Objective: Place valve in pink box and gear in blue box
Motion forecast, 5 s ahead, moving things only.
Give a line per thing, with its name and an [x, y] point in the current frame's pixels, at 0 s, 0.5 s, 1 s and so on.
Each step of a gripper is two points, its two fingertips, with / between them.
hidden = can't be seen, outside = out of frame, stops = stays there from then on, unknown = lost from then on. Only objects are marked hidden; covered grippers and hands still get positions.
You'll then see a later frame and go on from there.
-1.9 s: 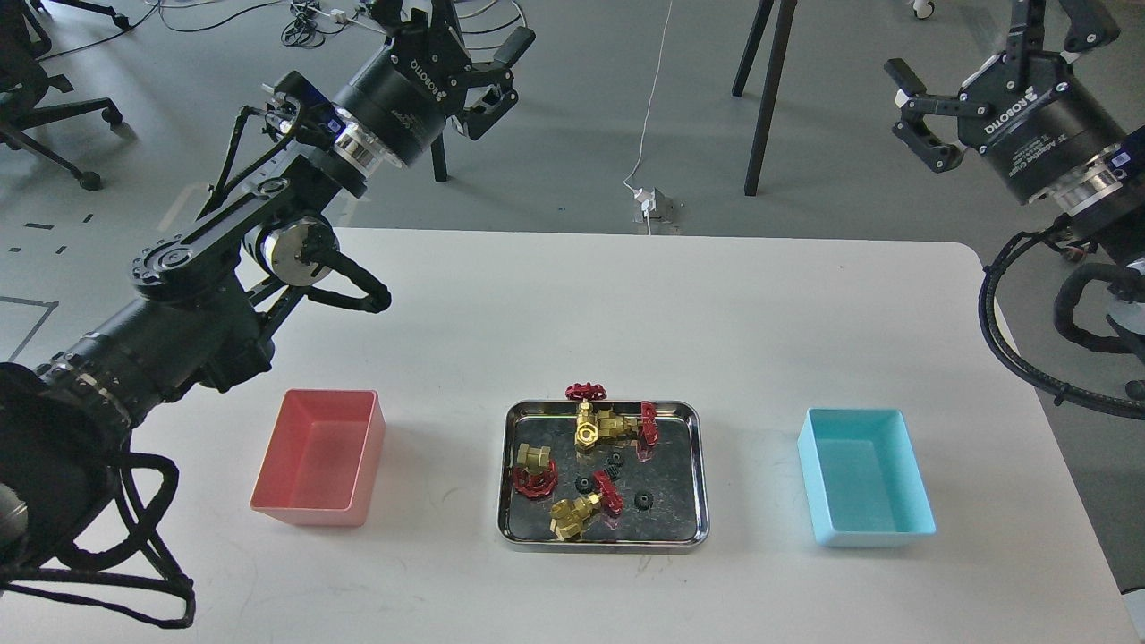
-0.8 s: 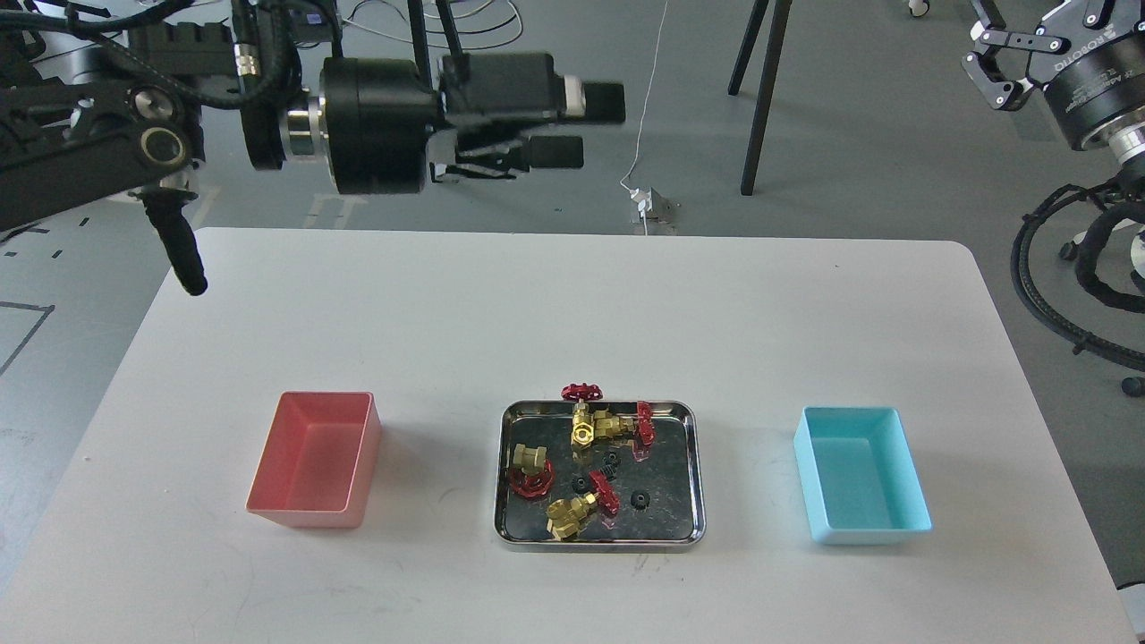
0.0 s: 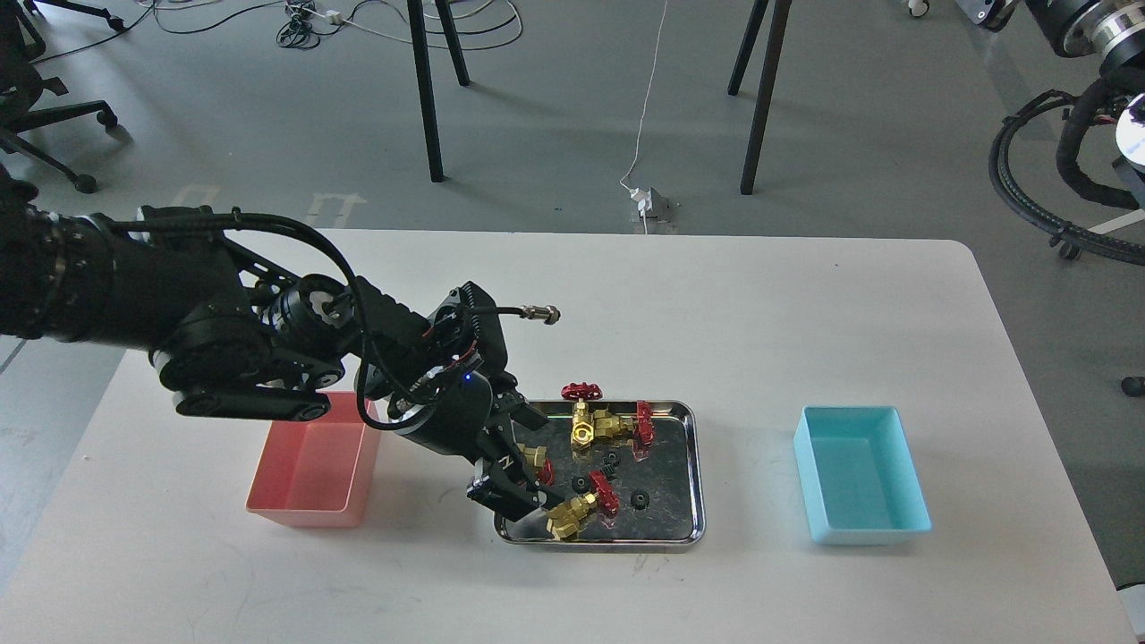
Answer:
brass valve with red handwheel: [533, 465] [535, 465] [533, 476] [508, 425] [484, 374] [412, 345] [308, 397] [306, 424] [330, 424] [343, 426] [343, 428]
robot's left gripper: [551, 497]/[534, 427] [545, 487]/[528, 424] [545, 468]/[535, 433] [533, 463]/[528, 440] [531, 434]/[531, 432] [407, 327]/[405, 324] [281, 392]/[279, 390] [295, 427]/[291, 422] [325, 439]/[296, 406] [335, 295]/[297, 277] outside
robot's right gripper: outside outside outside outside/[928, 3] outside/[929, 13] outside outside outside outside [823, 12]/[835, 86] [695, 415]/[740, 360]

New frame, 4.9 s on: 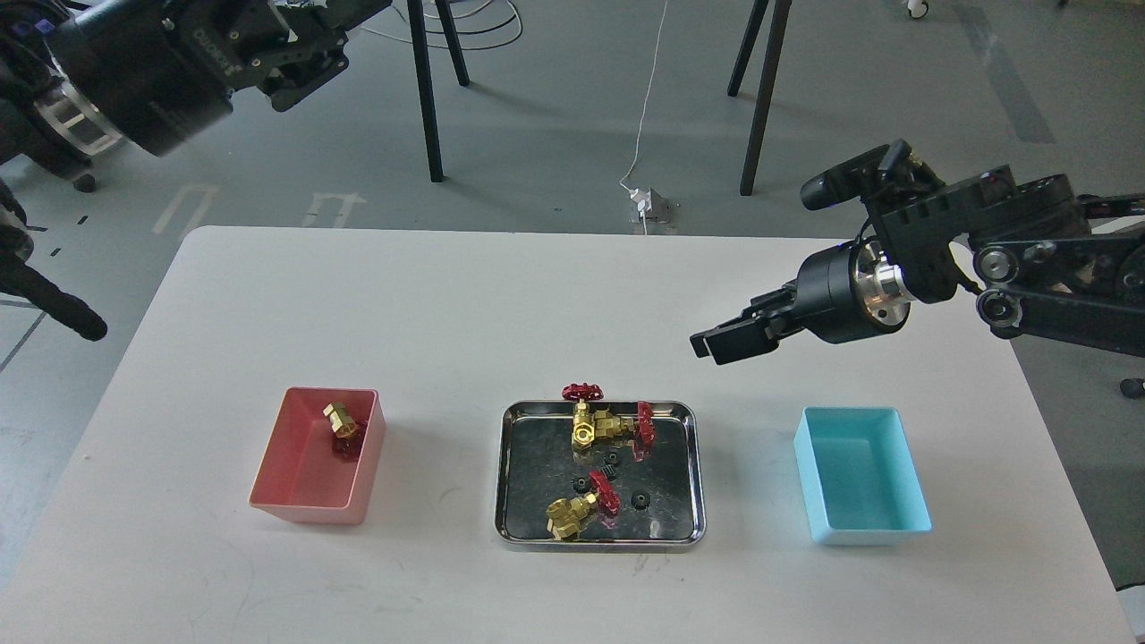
small black gear: [641, 499] [641, 499] [641, 499] [641, 499] [641, 499] hidden hidden hidden hidden hidden [671, 410]
robot's left gripper: outside outside outside/[450, 21] outside/[459, 40] outside/[483, 58] outside/[482, 75] [449, 4]/[483, 83] [451, 9]/[485, 88] [455, 12]/[489, 90] [455, 18]/[488, 95] [473, 22]/[506, 100]
robot's right gripper: [695, 365]/[749, 325] [657, 497]/[681, 427] [663, 510]/[679, 466] [658, 502]/[676, 461] [636, 514]/[657, 475] [636, 521]/[656, 483] [633, 514]/[650, 482] [635, 513]/[649, 488] [637, 509]/[645, 493] [638, 507]/[643, 497] [638, 450]/[643, 440]

